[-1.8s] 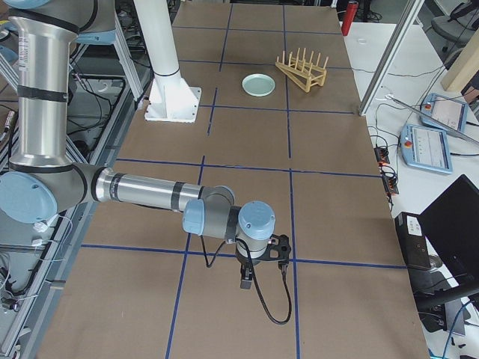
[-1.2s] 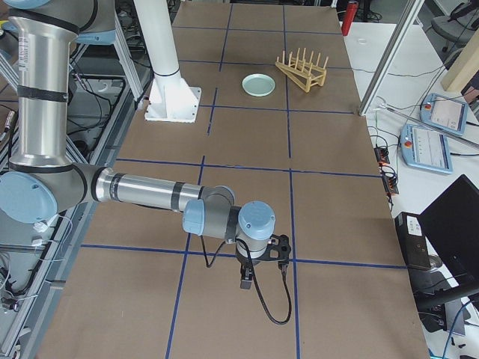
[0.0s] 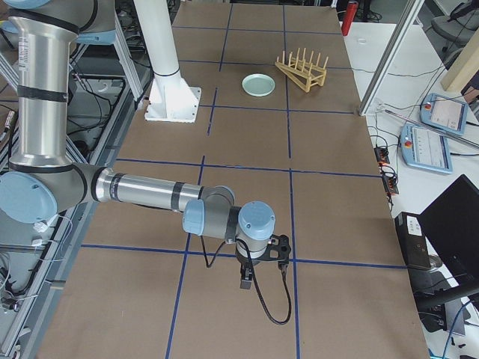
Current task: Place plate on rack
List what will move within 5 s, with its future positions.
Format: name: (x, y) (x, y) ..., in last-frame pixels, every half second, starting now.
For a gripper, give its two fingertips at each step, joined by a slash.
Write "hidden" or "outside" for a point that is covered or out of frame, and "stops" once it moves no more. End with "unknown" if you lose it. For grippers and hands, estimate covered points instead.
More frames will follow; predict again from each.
pale green plate: (258, 85) (258, 85) (258, 85) (258, 85) (258, 85) (258, 85) (259, 84) (260, 84) (265, 79) (285, 60) (305, 41)
robot's left gripper: outside (268, 14)/(268, 18) (266, 44)/(269, 48) (261, 71)/(264, 79) (256, 88)/(258, 97) (257, 91)/(258, 100) (254, 94)/(254, 102) (255, 98)/(255, 100) (267, 88)/(267, 88) (291, 60)/(291, 60) (315, 26)/(315, 25)

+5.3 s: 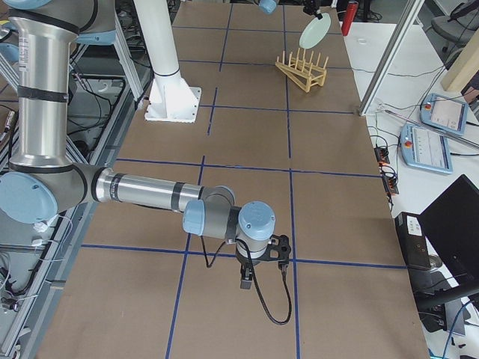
pale green plate: (315, 31) (319, 35) (323, 38) (321, 43) (318, 48) (316, 53) (315, 55) (315, 57) stops
robot's left gripper: (320, 24)/(320, 23) (322, 28)/(322, 27) (327, 30)/(327, 29) (323, 36)/(323, 35) (320, 43)/(320, 42) (319, 46)/(319, 46) (318, 49)/(319, 48) (316, 48)/(321, 43) (308, 25)/(314, 25) outside/(299, 4) outside

